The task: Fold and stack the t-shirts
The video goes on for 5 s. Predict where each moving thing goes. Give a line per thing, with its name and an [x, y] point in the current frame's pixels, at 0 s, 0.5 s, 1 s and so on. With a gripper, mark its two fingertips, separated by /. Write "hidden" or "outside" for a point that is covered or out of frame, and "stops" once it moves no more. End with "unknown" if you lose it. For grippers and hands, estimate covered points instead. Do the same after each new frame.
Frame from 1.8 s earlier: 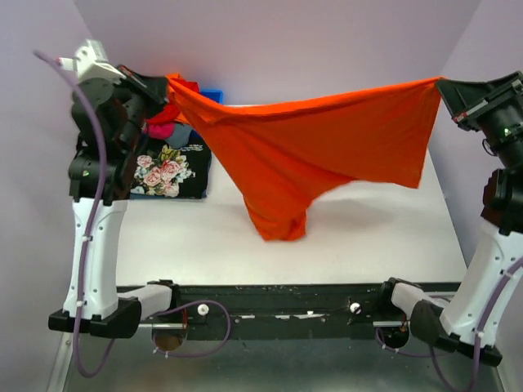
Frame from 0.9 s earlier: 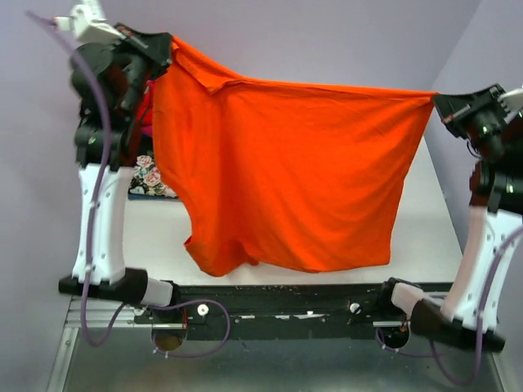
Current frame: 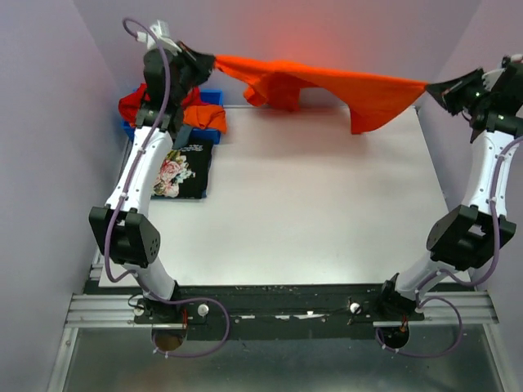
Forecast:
orange t-shirt: [327, 88] [296, 159] [296, 183] [298, 181] [300, 178] [300, 176] [300, 175] [300, 175] [300, 175] [300, 175] [305, 175]
robot's left gripper: [212, 55]/[212, 55] [213, 164]/[213, 164] [199, 204]/[199, 204] [212, 191]/[212, 191] [229, 155]/[229, 155] [237, 145]/[237, 145] [247, 137]/[247, 137] [255, 139]/[258, 138] [238, 127]/[257, 123] [221, 166]/[240, 158] [211, 181]/[228, 172]
robot's right gripper: [426, 88]/[426, 88] [398, 165]/[398, 165] [382, 231]/[382, 231] [382, 230]/[382, 230] [385, 220]/[385, 220] [386, 213]/[386, 213] [386, 212]/[386, 212] [386, 206]/[390, 216] [389, 218]/[390, 219] [380, 231]/[380, 231] [397, 230]/[397, 230]

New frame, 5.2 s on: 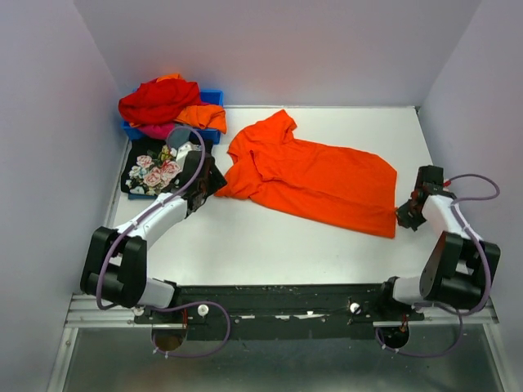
orange t-shirt: [308, 175] [308, 175] [308, 175] [308, 175] [308, 175] [308, 175] [307, 175] [306, 176] [306, 175] [307, 173] [289, 196]
robot's left gripper: [208, 188]/[223, 179] [212, 201]/[223, 192] [218, 199]/[224, 190] [216, 200]/[221, 191] [216, 197]/[220, 189] [215, 189]/[215, 189] [213, 186]/[213, 186] [209, 187]/[209, 187] [208, 194]/[208, 194] [211, 145]/[211, 145] [195, 222]/[195, 222]
robot's right gripper: [401, 224]/[401, 224] [381, 229]/[383, 233] [378, 231]/[381, 236] [378, 231]/[382, 238] [379, 231]/[382, 238] [380, 235]/[385, 244] [386, 237]/[389, 241] [395, 234]/[395, 234] [401, 229]/[401, 229] [421, 206]/[421, 206] [398, 239]/[398, 239]

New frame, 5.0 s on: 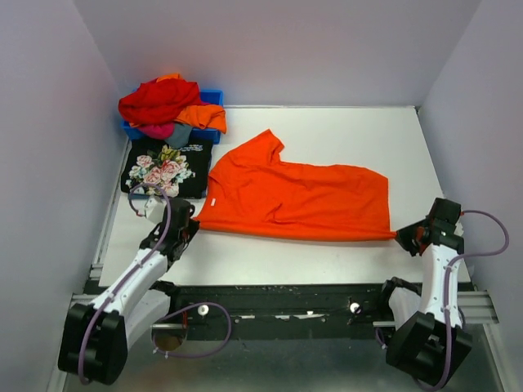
robot's left gripper: [194, 222]/[194, 222] [188, 236]/[198, 222] [197, 177]/[215, 167] [238, 124]/[253, 121] [256, 129]/[269, 126] [267, 135]/[268, 135] [263, 134]/[263, 134] [260, 119]/[260, 119] stops
robot's right gripper: [398, 239]/[398, 239] [396, 231]/[401, 243] [392, 198]/[396, 204] [377, 183]/[381, 187] [377, 174]/[380, 178] [376, 176]/[379, 180] [381, 172]/[385, 176] [380, 173]/[385, 179] [379, 177]/[379, 177] [382, 168]/[387, 173] [373, 175]/[378, 179]

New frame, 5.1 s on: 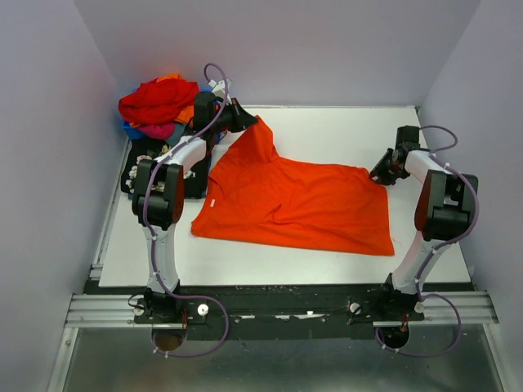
robot's left gripper: [257, 119]/[257, 119] [257, 125]/[257, 125] [258, 125]/[258, 125] [258, 125]/[258, 125] [260, 125]/[260, 125] [261, 126]/[261, 126] stops
robot's right gripper: [369, 178]/[374, 182] [365, 183]/[368, 185] [373, 161]/[382, 168] [367, 176]/[376, 181] [355, 184]/[364, 189] [375, 171]/[384, 177] [375, 181]/[385, 189] [372, 175]/[375, 177] [367, 179]/[367, 179] [352, 199]/[355, 200] [365, 177]/[371, 181]

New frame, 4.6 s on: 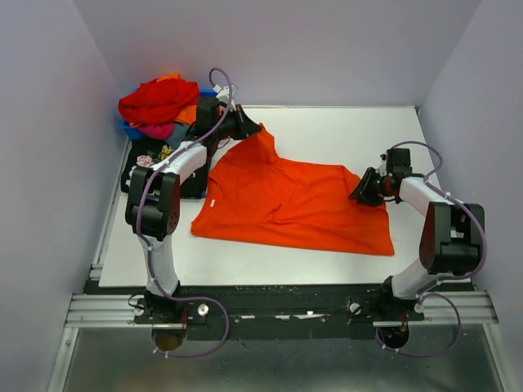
robot's left gripper: [261, 128]/[261, 128] [261, 130]/[261, 130] [261, 131]/[261, 131] [261, 131]/[261, 131] [261, 129]/[261, 129] [257, 116]/[257, 116] [252, 122]/[252, 122] stops
robot's right gripper: [350, 197]/[356, 201] [367, 178]/[372, 182] [367, 190]/[372, 193] [366, 194]/[372, 197] [369, 195]/[369, 195] [381, 170]/[381, 170] [388, 165]/[392, 168] [385, 167]/[389, 170] [381, 174]/[387, 178] [383, 176]/[390, 182] [383, 177]/[389, 182]

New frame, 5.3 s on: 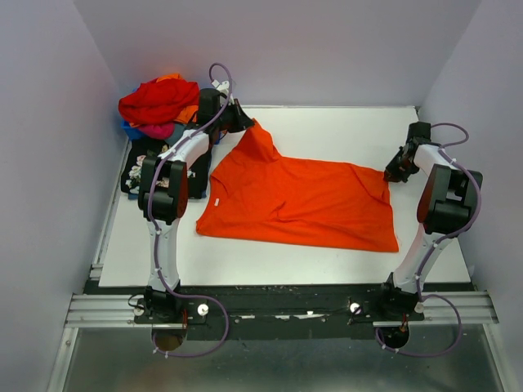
robot's left gripper: [253, 122]/[253, 122] [253, 122]/[253, 122] [253, 123]/[253, 123] [253, 123]/[253, 123] [253, 123]/[253, 123] [251, 124]/[251, 124] [243, 127]/[243, 127] stops
robot's right gripper: [386, 179]/[386, 180] [388, 173]/[388, 173] [389, 157]/[394, 161] [386, 161]/[392, 167] [384, 161]/[395, 170] [387, 147]/[406, 158] [385, 155]/[400, 162] [379, 161]/[393, 166] [379, 165]/[390, 169] [382, 166]/[387, 169] [383, 166]/[386, 167]

